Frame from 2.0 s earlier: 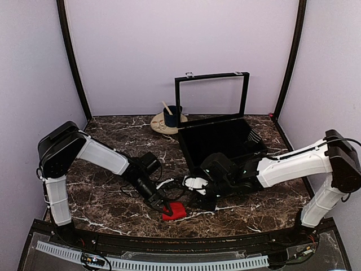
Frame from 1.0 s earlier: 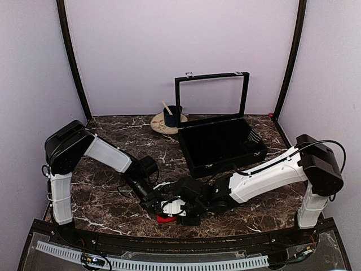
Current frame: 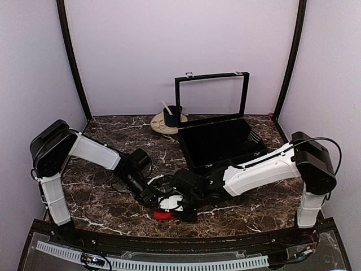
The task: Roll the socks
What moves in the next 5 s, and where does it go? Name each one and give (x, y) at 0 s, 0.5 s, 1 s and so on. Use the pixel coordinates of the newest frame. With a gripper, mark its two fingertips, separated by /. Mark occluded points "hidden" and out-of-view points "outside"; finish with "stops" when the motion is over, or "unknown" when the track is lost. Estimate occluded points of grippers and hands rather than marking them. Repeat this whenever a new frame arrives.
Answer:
red sock: (165, 215) (166, 212) (164, 211) (165, 211) (168, 212) (169, 213) (170, 215) hidden hidden hidden (175, 215)
robot's left gripper: (160, 210)/(163, 209) (153, 204)/(159, 204) (145, 193)/(152, 196) (148, 195)/(155, 202) (154, 201)/(161, 212) (162, 204)/(166, 218) (165, 207)/(167, 219) (166, 210)/(168, 221) (167, 210)/(168, 222) (170, 210)/(172, 220) (174, 214)/(175, 219)

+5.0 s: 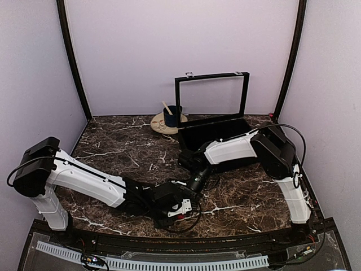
red sock: (175, 215) (182, 213) (188, 214) (187, 201) (183, 176) (189, 156) (198, 142) (198, 142) (193, 150) (194, 154) (194, 156)
black sock with white stripes: hidden hidden hidden hidden hidden hidden hidden (253, 139) (253, 139) (250, 139) (245, 139)
robot's left gripper: (174, 214)/(175, 219) (179, 214)/(180, 218) (186, 214)/(187, 217) (176, 219)/(177, 221) (177, 184)/(179, 186) (186, 144)/(189, 145) (196, 140)/(199, 140) (197, 139)/(200, 139) (192, 147)/(195, 146) (193, 153)/(196, 153) (193, 153)/(196, 153)
robot's right gripper: (178, 213)/(179, 213) (181, 210)/(185, 210) (188, 207)/(196, 206) (195, 197)/(205, 197) (203, 182)/(215, 181) (224, 147)/(243, 145) (246, 140)/(266, 140) (252, 143)/(272, 144) (248, 149)/(267, 150) (247, 149)/(266, 150) (238, 151)/(257, 152)

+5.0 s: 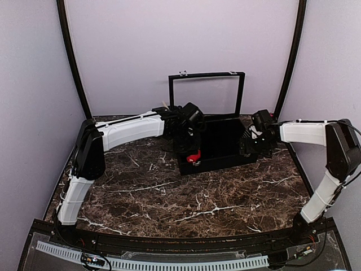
red sock: (194, 156) (186, 151) (186, 157) stops
robot's left gripper: (193, 153)/(196, 153) (186, 146)/(189, 146) (188, 151)/(190, 151) (186, 154)/(189, 154) (186, 157)/(189, 157) (185, 158)/(188, 159) (185, 160)/(188, 160) (184, 159)/(193, 160) (182, 158)/(192, 159) (185, 145)/(196, 145) (192, 131)/(203, 133)
robot's right gripper: (238, 151)/(257, 152) (236, 152)/(255, 153) (236, 152)/(255, 152) (236, 152)/(255, 152) (236, 152)/(255, 153) (236, 152)/(255, 153) (236, 152)/(255, 153) (235, 153)/(254, 153) (235, 154)/(254, 153) (235, 152)/(254, 151) (237, 123)/(257, 122)

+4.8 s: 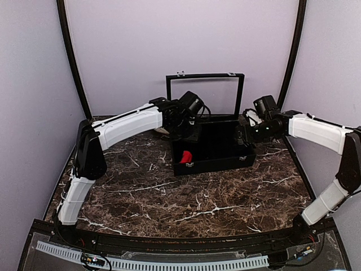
black sock with white stripes: (243, 142) (243, 142) (243, 142) (243, 142) (243, 142) (243, 142) (246, 140) (223, 125) (185, 155) hidden hidden
robot's left gripper: (188, 138)/(199, 140) (188, 122)/(200, 126) (190, 128)/(202, 134) (188, 129)/(200, 135) (188, 127)/(199, 134) (187, 126)/(199, 133) (186, 126)/(197, 133) (149, 130)/(162, 133) (123, 141)/(136, 140) (116, 149)/(129, 148) (107, 157)/(119, 154)
robot's right gripper: (234, 138)/(253, 137) (246, 111)/(261, 114) (256, 126)/(264, 136) (257, 139)/(262, 151) (252, 140)/(257, 152) (251, 143)/(251, 145) (253, 128)/(253, 128) (220, 109)/(220, 109) (174, 142)/(174, 142) (167, 171)/(167, 171) (157, 185)/(158, 184)

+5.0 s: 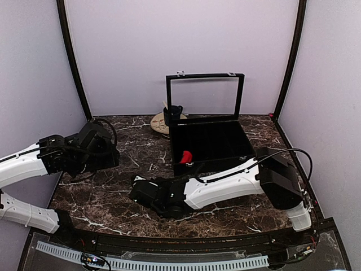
robot's left gripper: (106, 157)/(118, 154) (102, 158)/(114, 155) (103, 160)/(115, 156) (106, 159)/(117, 156) (127, 176)/(138, 174) (146, 187)/(149, 186) (147, 193)/(148, 193) (144, 197)/(145, 197) (139, 204)/(140, 204) (132, 206)/(133, 206) (142, 185)/(147, 185)
robot's right gripper: (156, 185)/(157, 184) (142, 193)/(144, 188) (143, 204)/(146, 196) (140, 188)/(145, 179) (170, 177)/(170, 177) (172, 186)/(172, 186) (171, 191)/(171, 191) (170, 197)/(170, 197) (172, 200)/(172, 200) (175, 195)/(175, 195) (178, 191)/(178, 191)

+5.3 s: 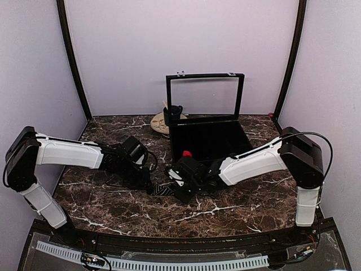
black sock with white stripes: (164, 191) (164, 192) (163, 194) (161, 194) (161, 194) (161, 196) (155, 198) (148, 197) stops
robot's left gripper: (147, 188)/(152, 187) (150, 190)/(153, 190) (145, 196)/(147, 195) (138, 197)/(141, 197) (138, 193)/(141, 193) (144, 184)/(147, 184) (145, 181)/(148, 181) (153, 176)/(155, 176) (140, 152)/(143, 152) (126, 172)/(129, 171) (131, 181)/(135, 181)
robot's right gripper: (178, 191)/(178, 191) (179, 192)/(179, 192) (179, 191)/(179, 191) (181, 190)/(181, 190) (184, 192)/(184, 192) (179, 202)/(179, 202) (171, 209)/(171, 209) (156, 211)/(157, 210) (155, 210)/(158, 206) (159, 202)/(161, 198) (161, 200)/(163, 196)

